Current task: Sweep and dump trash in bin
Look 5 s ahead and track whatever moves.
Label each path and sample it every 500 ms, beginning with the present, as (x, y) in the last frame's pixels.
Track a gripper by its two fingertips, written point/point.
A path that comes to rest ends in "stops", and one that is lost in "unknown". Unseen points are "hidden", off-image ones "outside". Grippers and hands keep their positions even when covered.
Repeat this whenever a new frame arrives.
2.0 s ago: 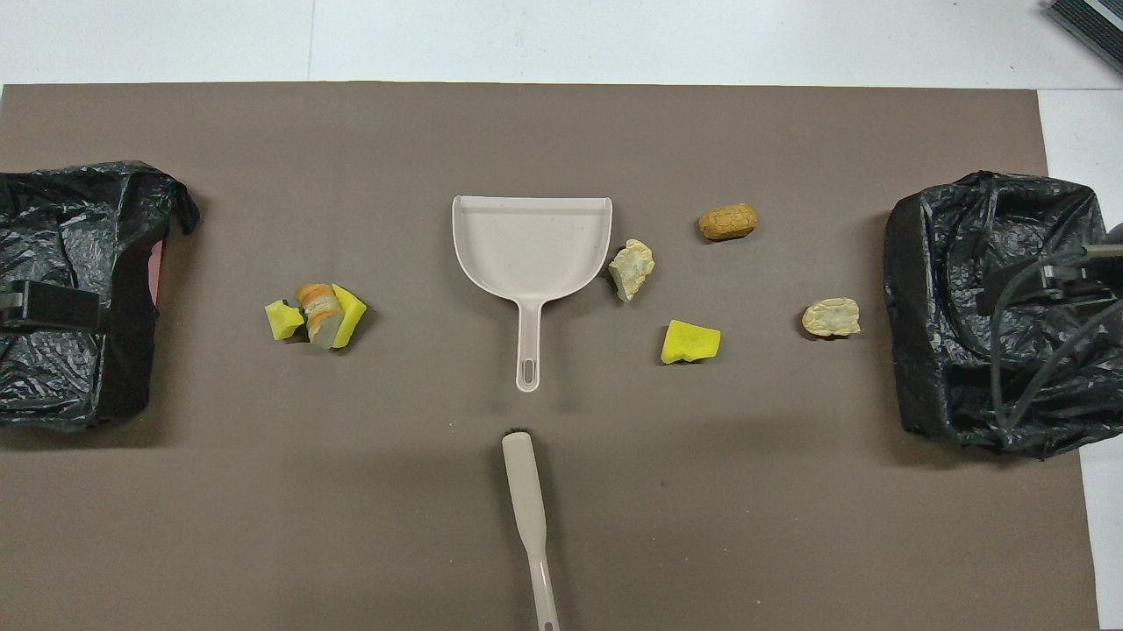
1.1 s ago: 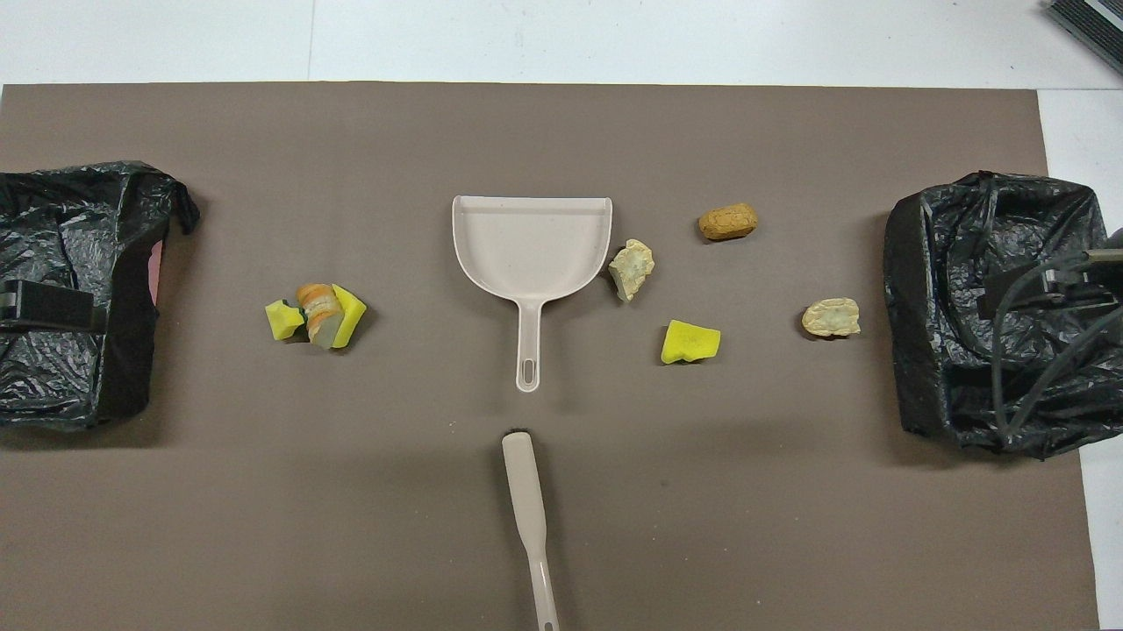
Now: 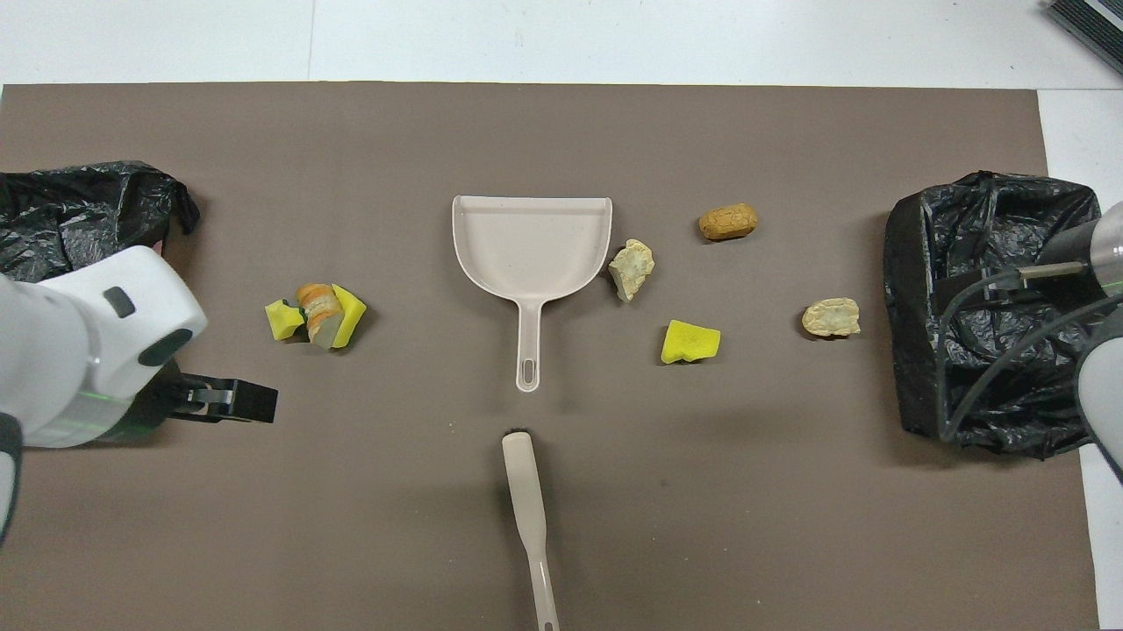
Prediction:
beige dustpan: (532, 266) (532, 266) (532, 266) (532, 266) (532, 266) (532, 266) (532, 266) (532, 266) (529, 268) (534, 245) (547, 235)
beige hand brush: (530, 529) (530, 529) (530, 529) (530, 529) (530, 529) (530, 529) (530, 529) (515, 526) (478, 510) (399, 456) (287, 376)
robot's left gripper: (255, 406)/(158, 401) (391, 453)/(300, 452) (487, 492)/(408, 499) (549, 535)/(479, 545) (569, 556)/(501, 566) (571, 569)/(505, 578) (547, 569)/(528, 572) (533, 558)/(515, 561) (494, 546)/(476, 549) (422, 493)/(402, 497) (302, 406)/(282, 413)
robot's right gripper: (1025, 299)/(936, 303) (924, 312)/(842, 328) (794, 308)/(720, 324) (672, 311)/(614, 318) (597, 296)/(540, 298) (562, 302)/(507, 304) (551, 322)/(499, 323) (556, 350)/(515, 352) (545, 361)/(518, 363) (545, 342)/(522, 343) (598, 323)/(575, 330)

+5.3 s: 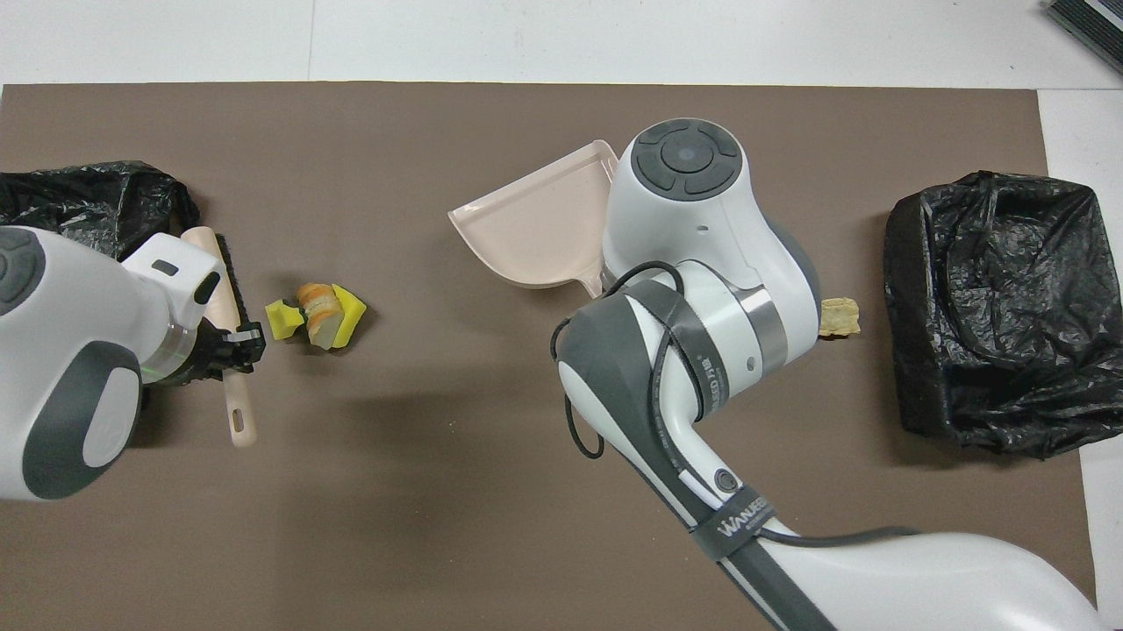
beige dustpan: (555, 231) (546, 272) (528, 324) (507, 324) (497, 324) (504, 317) (528, 299) (599, 292) (714, 285) (856, 282) (1003, 280)
beige hand brush: (221, 330) (237, 323) (266, 338) (342, 348) (404, 358) (412, 356) (381, 369) (425, 430) (480, 466) (511, 479) (512, 480)
small yellow sponge piece: (283, 319) (283, 319) (294, 323) (373, 331) (442, 338) (469, 350) (490, 350) (566, 348) (680, 345) (817, 345) (964, 343)
bread chunk with orange crust: (321, 312) (321, 312) (324, 312) (394, 302) (454, 304) (480, 318) (501, 314) (576, 307) (687, 302) (820, 301) (968, 302)
notched yellow sponge piece: (347, 315) (347, 315) (350, 315) (412, 291) (461, 281) (476, 279) (491, 264) (561, 255) (669, 245) (803, 240) (956, 243)
robot's left gripper: (244, 363)/(225, 370) (253, 350)/(234, 355) (280, 368)/(262, 371) (346, 373)/(329, 374) (427, 394)/(409, 394) (426, 378)/(408, 379) (391, 396)/(371, 398) (425, 468)/(405, 471) (511, 510)/(493, 511) (526, 510)/(508, 511) (535, 507)/(494, 511)
robot's right gripper: (636, 322)/(615, 334) (661, 319)/(649, 339) (648, 335)/(642, 357) (623, 321)/(620, 344) (605, 318)/(603, 340) (609, 308)/(608, 330) (634, 285)/(633, 307) (731, 260)/(733, 285) (857, 241)/(863, 267) (1030, 237)/(1037, 265) outside

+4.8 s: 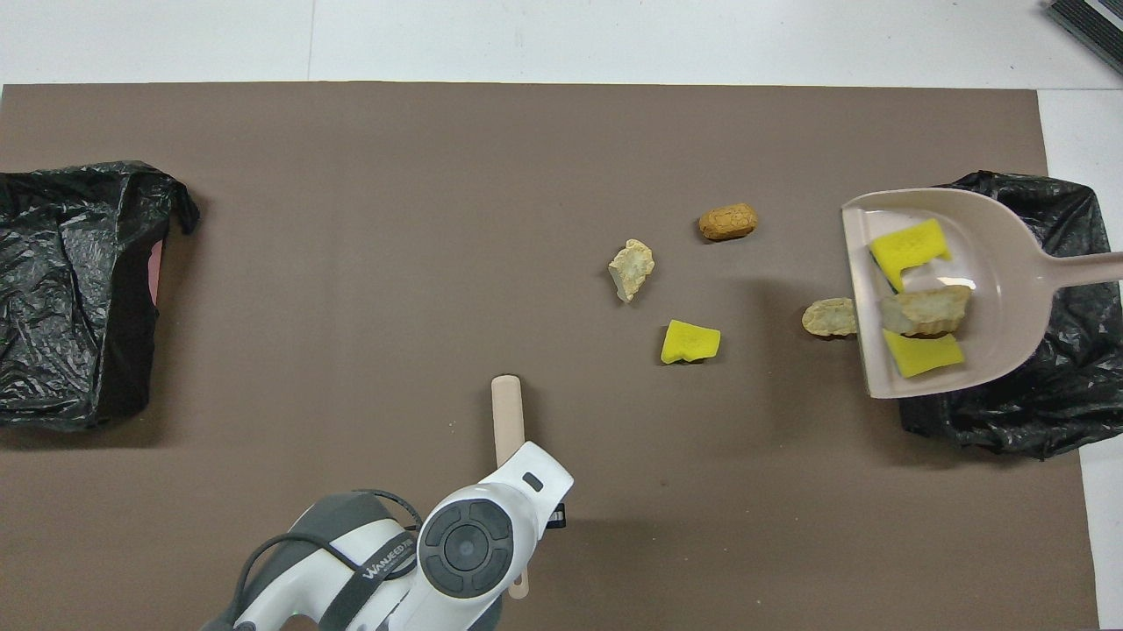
beige dustpan: (965, 289) (1070, 263) (1093, 260) (1103, 250) (1098, 236) (1040, 251) (949, 246) (838, 212) (712, 204) (602, 193) (524, 216)
small yellow sponge piece: (923, 352) (1034, 328) (989, 338) (993, 379) (1004, 398) (1004, 398) (1004, 398) hidden (1004, 398) stops
bread chunk with orange crust: (925, 310) (1043, 287) (978, 299) (952, 303) (951, 303) hidden hidden (951, 303) hidden (951, 303) (951, 303)
notched yellow sponge piece: (909, 251) (1037, 229) (1056, 237) (1023, 245) (1015, 237) hidden (1019, 233) hidden (1019, 233) stops
robot's left gripper: (527, 510)/(505, 512) (530, 466)/(464, 477) (416, 397)/(350, 405) (259, 373)/(188, 376) (170, 331)/(82, 333) (149, 310)/(51, 312) (146, 300)/(45, 307) (143, 291)/(43, 298) (144, 292)/(44, 300) (136, 301)/(34, 308) (135, 302)/(33, 308)
robot's right gripper: outside outside outside outside outside outside (1121, 312)/(1108, 336) (944, 330)/(918, 343) (769, 328)/(742, 334) (629, 302)/(604, 302) (535, 312)/(513, 312)

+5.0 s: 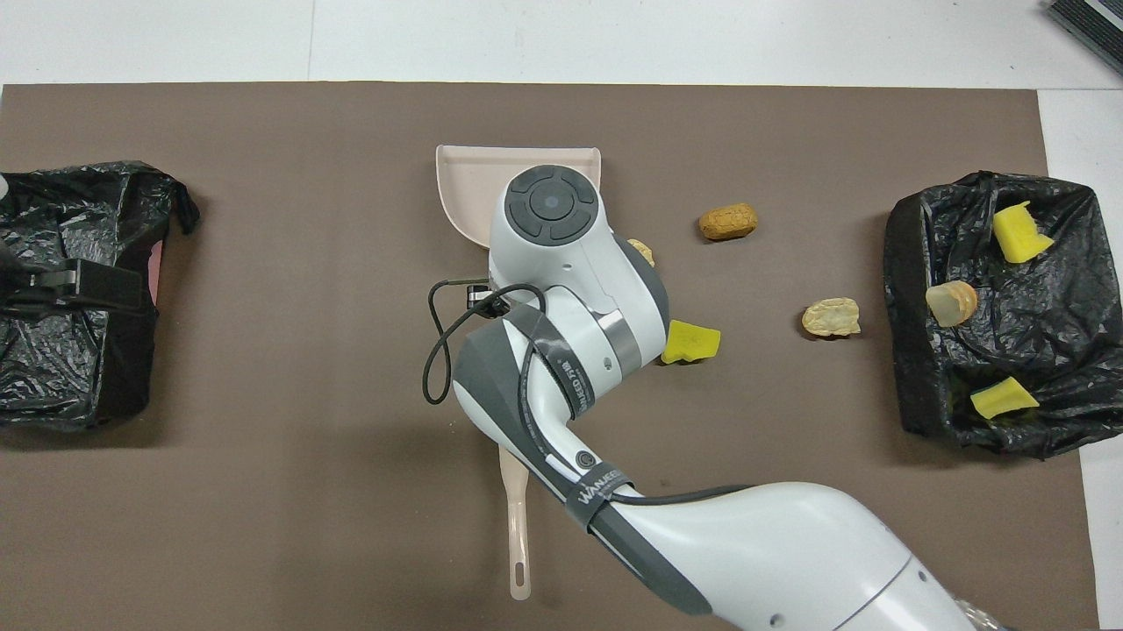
beige dustpan: (518, 219) (506, 231) (505, 231) (505, 231) (505, 231) (505, 231) (505, 231) (506, 231) (509, 229) (490, 219) (462, 208)
beige hand brush: (514, 480) (514, 480) (514, 480) hidden (514, 480) (525, 483) (551, 490) (607, 475) (683, 419) (767, 400) (863, 384)
robot's left gripper: (135, 302)/(33, 308) (134, 300)/(32, 307) (153, 241)/(54, 247) (315, 203)/(232, 215) (501, 241)/(430, 251) (528, 290)/(462, 296) (541, 312)/(477, 315) (535, 314)/(491, 317) (511, 305)/(489, 303) (399, 295)/(380, 281) (334, 337)/(323, 317)
robot's right gripper: (531, 313)/(509, 313) (529, 309)/(493, 311) (540, 335)/(471, 339) (534, 469)/(465, 479) (551, 524)/(494, 529) (547, 534)/(506, 537) (569, 549)/(549, 550) (633, 527)/(611, 527) (739, 467)/(717, 464) (857, 442)/(836, 438) (859, 437)/(838, 435)

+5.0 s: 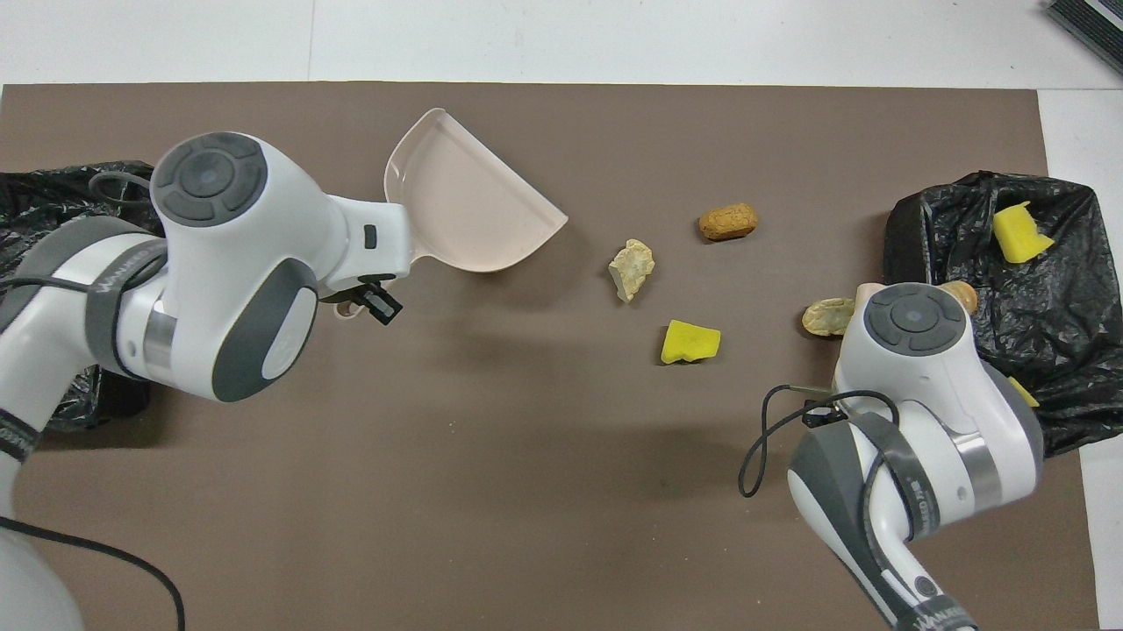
beige dustpan: (460, 207) (447, 296) (456, 319) (467, 319) (479, 316) (470, 300) (467, 294) (467, 294) (469, 297) (491, 315) (520, 339)
beige hand brush: (872, 382) (823, 371) (678, 345) (596, 358) (572, 378) (642, 362) (618, 324) (566, 334) (540, 339) (653, 291) (789, 240)
torn croissant piece: (630, 268) (629, 268) (622, 264) (567, 255) (535, 254) (535, 254) (535, 254) (503, 262) (478, 272) (506, 296) (537, 320)
flat yellow sponge piece: (690, 342) (686, 342) (643, 347) (585, 346) (551, 336) (537, 319) (535, 310) (501, 323) (474, 337) (498, 353) (524, 376)
pale oval bread slice: (830, 317) (797, 310) (652, 282) (565, 297) (503, 317) (495, 301) (493, 293) (465, 299) (441, 306) (463, 319) (493, 340)
robot's left gripper: (333, 343)/(322, 323) (342, 379)/(333, 358) (351, 384)/(340, 364) (375, 387)/(365, 367) (377, 380)/(367, 360) (370, 375)/(358, 356) (377, 374)/(363, 356) (377, 375)/(364, 357) (377, 374)/(365, 355) (395, 382)/(386, 362) (413, 395)/(405, 374)
robot's right gripper: (856, 435)/(835, 433) (751, 408)/(732, 408) (656, 396)/(638, 397) (573, 427)/(555, 431) (590, 451)/(571, 455) (674, 424)/(655, 428) (647, 372)/(630, 377) (586, 376)/(572, 388) (602, 376)/(587, 389) (730, 323)/(711, 331) (825, 295)/(806, 296)

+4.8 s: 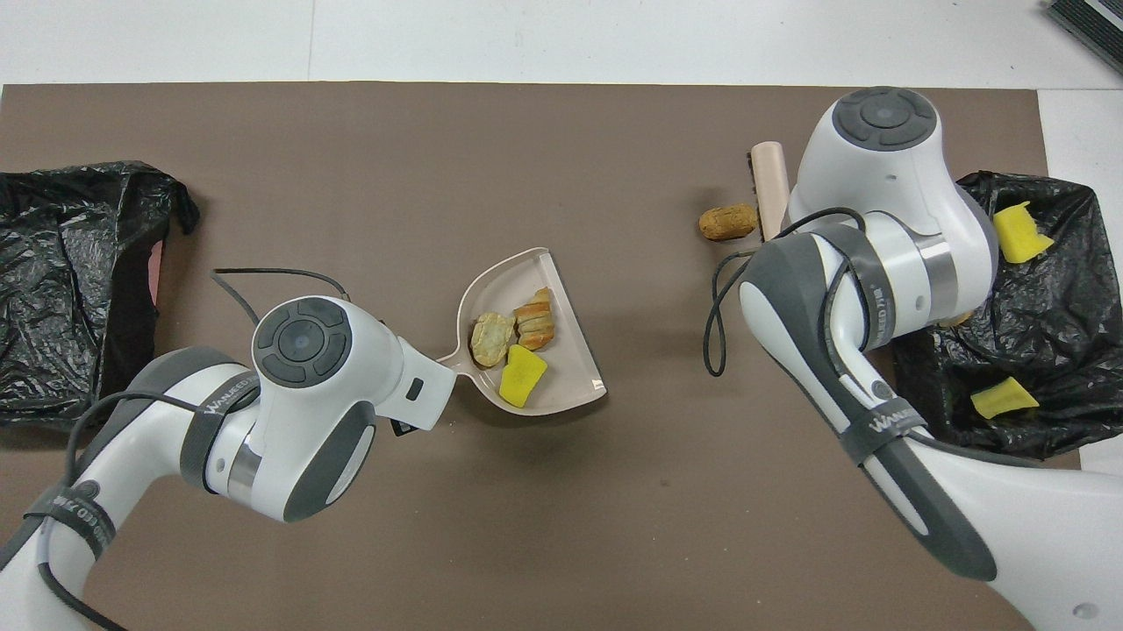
beige dustpan: (518, 338) (523, 340) (525, 336) (525, 335) (496, 311) (452, 282) (371, 261) (255, 248) (149, 239) (10, 255) (0, 280)
beige hand brush: (779, 244) (800, 236) (737, 255) (614, 315) (623, 334) (649, 338) hidden (511, 488) (508, 508) (513, 515) (514, 515)
torn croissant piece: (535, 319) (540, 320) (541, 317) (546, 336) (521, 313) (481, 281) (402, 254) (290, 233) (180, 218) (19, 221) hidden
brown nugget-shaped bread roll: (726, 223) (724, 223) (690, 228) (548, 280) (480, 270) (430, 243) (345, 222) (224, 214) (153, 203) hidden hidden
flat yellow sponge piece: (521, 375) (529, 377) (534, 373) (552, 379) (533, 352) (498, 319) (427, 290) (322, 263) (213, 246) (37, 262) (0, 284)
pale oval bread slice: (491, 338) (497, 342) (498, 340) (514, 360) (488, 340) (448, 312) (374, 291) (266, 276) (158, 262) (0, 265) hidden
robot's left gripper: (410, 392)/(402, 371) (421, 400)/(411, 380) (427, 398)/(417, 378) (427, 401)/(417, 381) (402, 384)/(390, 365) (366, 367)/(351, 349) (292, 359)/(275, 343) (143, 358)/(120, 348) outside outside outside
robot's right gripper: (799, 302)/(779, 304) (798, 295)/(780, 297) (701, 321)/(685, 328) (635, 369)/(621, 380) (675, 381)/(659, 393) (666, 422)/(647, 431) (567, 500)/(547, 504) (520, 561)/(500, 563) (532, 584)/(497, 585) (561, 537)/(486, 538) (625, 435)/(545, 442)

